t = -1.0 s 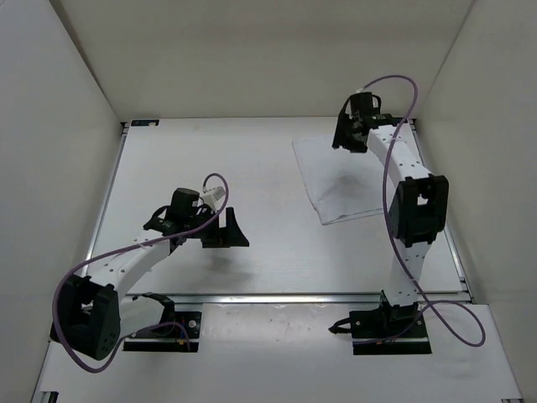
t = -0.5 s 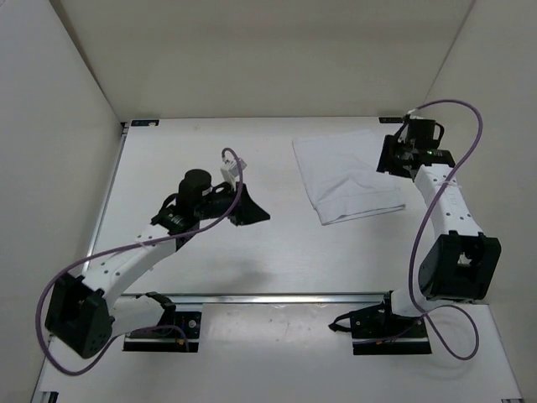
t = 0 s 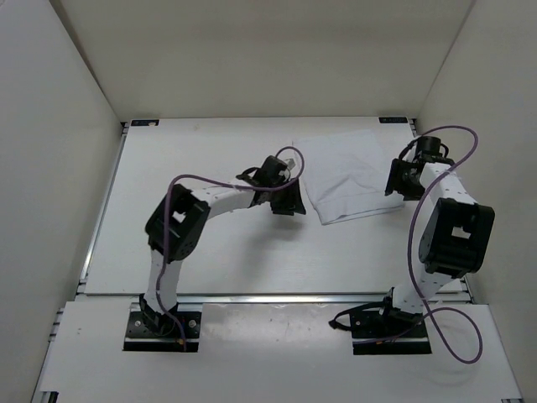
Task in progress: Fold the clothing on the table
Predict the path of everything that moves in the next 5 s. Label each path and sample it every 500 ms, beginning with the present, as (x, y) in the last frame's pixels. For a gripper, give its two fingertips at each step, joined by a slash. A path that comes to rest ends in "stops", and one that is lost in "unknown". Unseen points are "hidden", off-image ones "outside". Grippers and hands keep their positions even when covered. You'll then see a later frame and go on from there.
white cloth: (346, 175) (346, 175) (344, 176) (320, 196) (287, 222) (269, 216) (268, 205) (267, 204) (305, 210) (305, 213) (302, 216)
left gripper: (293, 215)/(305, 212) (307, 213)/(319, 211) (318, 215)/(324, 214) (290, 235)/(292, 233) (247, 261)/(249, 259) (225, 219)/(226, 217) (217, 205)/(224, 196) (219, 228)/(230, 220) (263, 225)/(265, 222) (286, 228)/(289, 227) (274, 230)/(284, 222)
right gripper: (386, 195)/(404, 200) (394, 201)/(409, 208) (388, 206)/(394, 209) (365, 226)/(367, 229) (338, 256)/(340, 259) (315, 209)/(317, 212) (323, 201)/(331, 206) (308, 212)/(319, 220) (346, 221)/(349, 222) (293, 203)/(296, 204) (292, 199)/(298, 202)

